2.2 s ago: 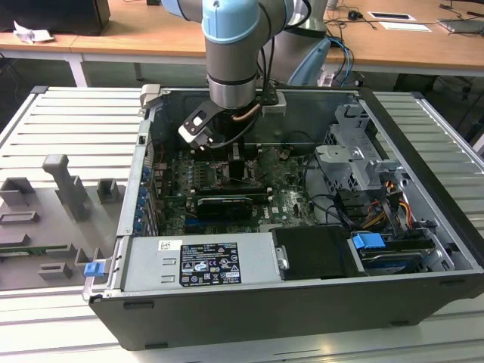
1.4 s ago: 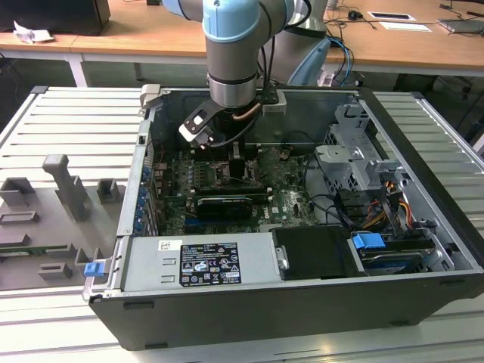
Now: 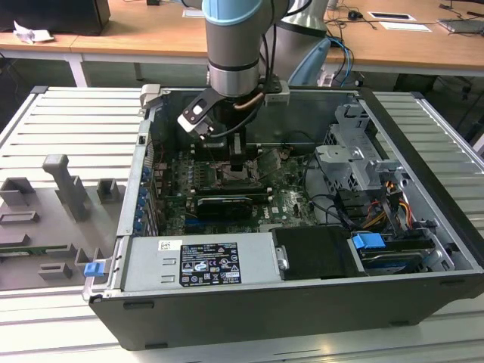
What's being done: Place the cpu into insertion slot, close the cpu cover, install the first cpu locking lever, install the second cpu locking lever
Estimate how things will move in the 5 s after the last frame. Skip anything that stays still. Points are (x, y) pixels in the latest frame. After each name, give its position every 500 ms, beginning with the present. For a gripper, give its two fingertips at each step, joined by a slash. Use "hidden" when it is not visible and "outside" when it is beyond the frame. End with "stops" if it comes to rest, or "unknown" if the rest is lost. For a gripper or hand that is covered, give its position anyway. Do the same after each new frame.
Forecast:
gripper: (237, 175)/(236, 166) (237, 171)/(237, 169) (237, 170)/(237, 168) (239, 170)/(239, 169) (244, 170)/(244, 168) (245, 169)/(245, 167) (246, 166)/(246, 164) (252, 158)/(251, 156) (263, 157)/(263, 156) (272, 157)/(272, 156) (279, 157)/(279, 156)

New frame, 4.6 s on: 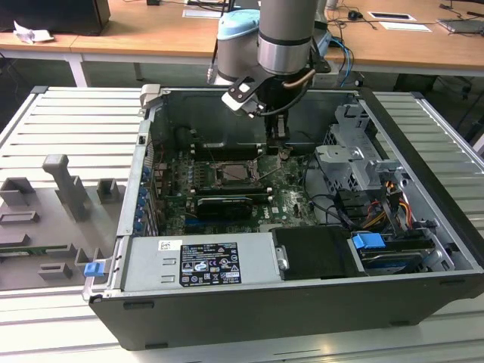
metal cpu socket cover: (268, 163) (268, 163) (268, 163) (268, 163) (266, 162) (264, 161) (258, 163) (251, 166) (244, 169) (237, 173) (236, 173)
gripper: (274, 157)/(274, 156) (280, 157)/(280, 156) (287, 158)/(287, 156) (291, 160)/(290, 158) (287, 163)/(287, 161) (281, 163)/(281, 161) (276, 163)/(275, 161) (268, 164)/(268, 162) (261, 164)/(260, 162) (255, 166)/(255, 164) (251, 169)/(251, 167)

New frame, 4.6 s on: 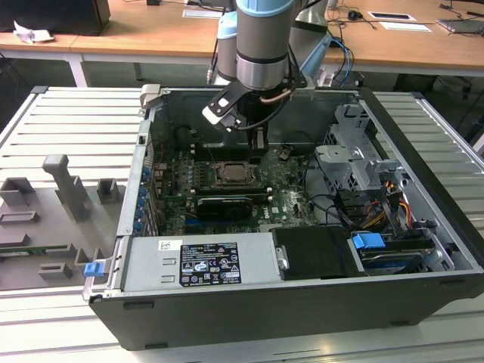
gripper: (254, 167)/(254, 165) (250, 169)/(250, 167) (246, 169)/(246, 167) (241, 168)/(240, 167) (238, 168)/(237, 166) (238, 164)/(238, 162) (239, 154)/(239, 152) stops

